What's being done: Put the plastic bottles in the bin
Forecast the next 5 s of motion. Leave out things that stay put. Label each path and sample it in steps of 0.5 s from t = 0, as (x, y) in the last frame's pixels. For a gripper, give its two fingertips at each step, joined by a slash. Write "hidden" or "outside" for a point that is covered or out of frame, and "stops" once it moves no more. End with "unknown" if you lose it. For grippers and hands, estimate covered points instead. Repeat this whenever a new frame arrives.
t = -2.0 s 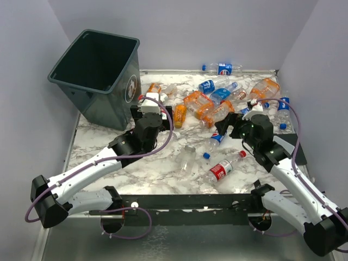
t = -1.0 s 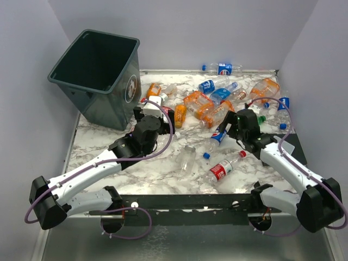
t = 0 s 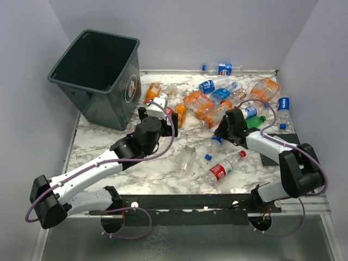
clear Pepsi bottle with blue cap: (218, 139) (219, 121) (213, 119) (213, 113) (215, 113) (181, 70) (153, 52) (135, 57) (118, 62) hidden hidden
robot's left gripper: (156, 116)/(177, 120) (167, 121)/(185, 130) (197, 125)/(207, 140) (207, 131)/(214, 144) (209, 135)/(211, 140) (187, 103)/(193, 108) (104, 50)/(112, 47) (99, 48)/(106, 45) (103, 54)/(116, 50) (112, 42)/(133, 37) (171, 101)/(189, 110)
robot's right gripper: (217, 132)/(224, 135) (216, 117)/(222, 117) (210, 116)/(212, 113) (210, 113)/(211, 110) (208, 117)/(210, 108) (217, 115)/(224, 102) (219, 122)/(230, 114) (219, 128)/(229, 122) (218, 126)/(230, 120) (217, 123)/(230, 118) (218, 125)/(233, 128)

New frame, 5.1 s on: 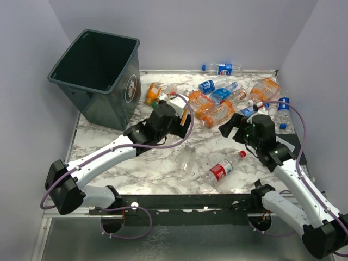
clear bottle with red label: (223, 169) (223, 169) (223, 169) (221, 158) (218, 147) (213, 143) (207, 141) (202, 139) hidden hidden hidden
robot's left gripper: (171, 115)/(188, 124) (168, 121)/(186, 128) (171, 123)/(189, 131) (172, 124)/(190, 132) (168, 123)/(186, 130) (166, 105)/(185, 113) (193, 106)/(209, 119) (201, 114)/(205, 118) (195, 109)/(200, 112) (135, 40)/(145, 40) (102, 26)/(111, 24)
robot's right gripper: (220, 127)/(236, 132) (233, 144)/(246, 158) (228, 156)/(239, 172) (224, 157)/(234, 168) (219, 139)/(226, 143) (192, 133)/(199, 127) (192, 134)/(199, 127) (193, 133)/(199, 126) (188, 135)/(202, 122) (209, 122)/(225, 118) (204, 139)/(219, 135)

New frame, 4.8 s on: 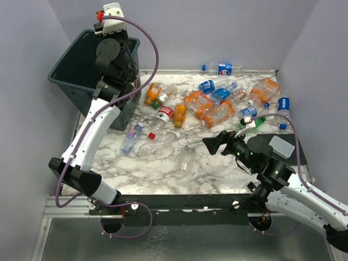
green plastic bottle: (251, 124) (251, 124) (251, 124) (251, 124) (251, 124) (251, 124) (251, 124) (251, 124) (251, 124) (242, 119) (226, 119)
robot's left gripper: (103, 25)/(112, 23) (95, 51)/(102, 48) (88, 57)/(106, 48) (147, 50)/(173, 51) (164, 114)/(182, 122) (158, 121)/(177, 126) (158, 121)/(177, 126) (158, 121)/(177, 126) (159, 121)/(177, 127) (159, 122)/(178, 127) (160, 114)/(180, 118)
robot's right gripper: (204, 138)/(219, 135) (204, 141)/(219, 137) (207, 136)/(225, 133) (200, 134)/(218, 131) (207, 137)/(222, 141) (239, 124)/(250, 138) (245, 119)/(251, 135) (245, 119)/(249, 135) (245, 121)/(248, 131) (247, 118)/(251, 126) (221, 132)/(230, 130)

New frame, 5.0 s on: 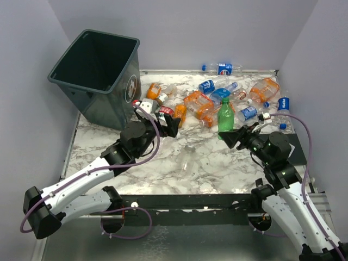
green plastic bottle: (226, 119) (208, 119) (204, 118) (204, 118) hidden hidden hidden hidden (113, 59) hidden hidden
robot's left gripper: (160, 113)/(180, 118) (183, 97)/(200, 103) (194, 96)/(207, 100) (204, 100)/(209, 102) (198, 98)/(204, 101) (139, 54)/(148, 55) (85, 41)/(94, 37) (91, 29)/(100, 26) (88, 35)/(95, 31) (93, 48)/(101, 43) (90, 45)/(108, 35)
robot's right gripper: (221, 132)/(229, 130) (202, 137)/(208, 130) (201, 134)/(208, 126) (201, 133)/(208, 126) (200, 134)/(212, 122) (208, 126)/(223, 118) (210, 128)/(227, 126) (211, 134)/(228, 132) (211, 135)/(228, 134) (209, 136)/(226, 135) (210, 134)/(227, 132)

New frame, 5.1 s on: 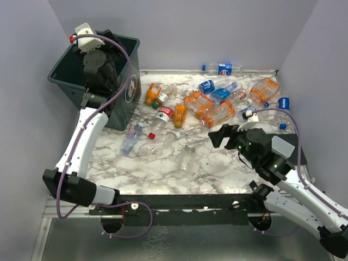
clear wide bottle with silver lid: (186, 160) (186, 160) (186, 160) (186, 160) (186, 160) (186, 160) (188, 154) (195, 144) (197, 142) stops
robot's left gripper: (95, 44)/(114, 35) (162, 102)/(179, 105) (150, 119)/(169, 121) (148, 119)/(167, 121) (149, 120)/(168, 121) (149, 121)/(168, 122) (149, 121)/(168, 122) (154, 107)/(171, 109) (189, 115)/(200, 124) (197, 124)/(208, 136) (196, 125)/(203, 131)
robot's right gripper: (209, 133)/(226, 132) (199, 140)/(215, 140) (198, 143)/(212, 147) (189, 150)/(202, 154) (184, 157)/(197, 162) (180, 160)/(193, 165) (183, 155)/(193, 156) (191, 146)/(198, 136) stops

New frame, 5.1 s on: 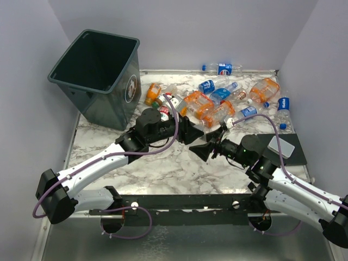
clear wide bottle with silver lid: (197, 141) (197, 141) (196, 138) (185, 110) (172, 78) hidden hidden hidden hidden hidden hidden
robot's left gripper: (196, 125)/(203, 132) (196, 126)/(203, 132) (195, 125)/(202, 131) (188, 107)/(197, 113) (151, 54)/(167, 57) (85, 41)/(99, 36) (95, 69)/(107, 64) (94, 68)/(115, 60) (127, 53)/(153, 51) (161, 105)/(180, 110) (157, 115)/(176, 120)
robot's right gripper: (190, 147)/(198, 137) (191, 146)/(198, 137) (188, 145)/(199, 133) (188, 143)/(198, 129) (195, 145)/(204, 131) (193, 146)/(205, 137) (195, 149)/(207, 142) (195, 146)/(208, 139) (200, 133)/(218, 132) (227, 119)/(242, 129) (242, 109)/(252, 124)

